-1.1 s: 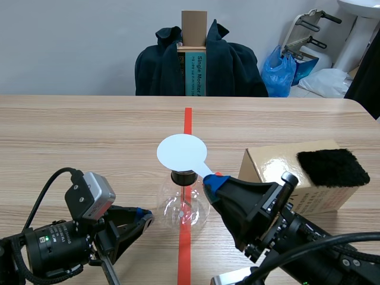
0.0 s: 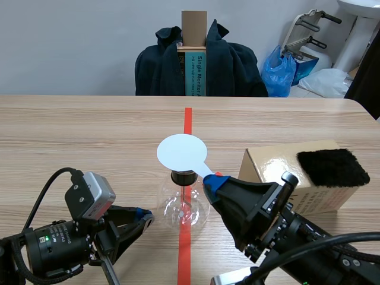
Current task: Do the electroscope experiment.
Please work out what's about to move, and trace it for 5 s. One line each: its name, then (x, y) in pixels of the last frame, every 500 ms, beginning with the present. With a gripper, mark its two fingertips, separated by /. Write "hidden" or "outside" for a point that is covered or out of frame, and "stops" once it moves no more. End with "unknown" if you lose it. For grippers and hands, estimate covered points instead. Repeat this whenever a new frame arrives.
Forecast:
white plastic paddle with red tape: (188, 158) (205, 147) (229, 135) (218, 138) (200, 146) (195, 149) (209, 142) (222, 135) (206, 142) (191, 152) (195, 149)
robot's right gripper: (208, 183)/(208, 182) (222, 169)/(222, 168) (246, 155)/(246, 154) (232, 162)/(232, 161) (216, 172)/(216, 172) (214, 174)/(214, 174) (225, 165)/(225, 165) (249, 152)/(249, 151) (222, 167)/(222, 166) (209, 179)/(209, 178) (213, 175)/(214, 174)

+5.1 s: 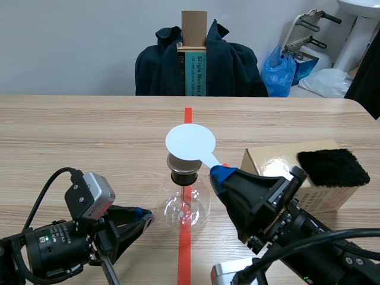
white plastic paddle with red tape: (197, 148) (227, 133) (255, 101) (283, 69) (289, 122) (289, 161) (286, 173) stops
robot's left gripper: (152, 217)/(152, 217) (152, 217)/(152, 217) (152, 217)/(152, 217) (152, 217)/(152, 217) (133, 222)/(133, 222) (98, 199)/(133, 270) (90, 187)/(130, 262) (89, 183)/(130, 254) stops
robot's right gripper: (217, 172)/(217, 171) (241, 155)/(241, 155) (278, 82)/(279, 81) (303, 99)/(304, 98) (306, 179)/(307, 178) (300, 186)/(300, 186) (294, 197)/(300, 183) (292, 209)/(315, 165) (318, 262)/(364, 207) (315, 123)/outside (291, 104)/(362, 56)

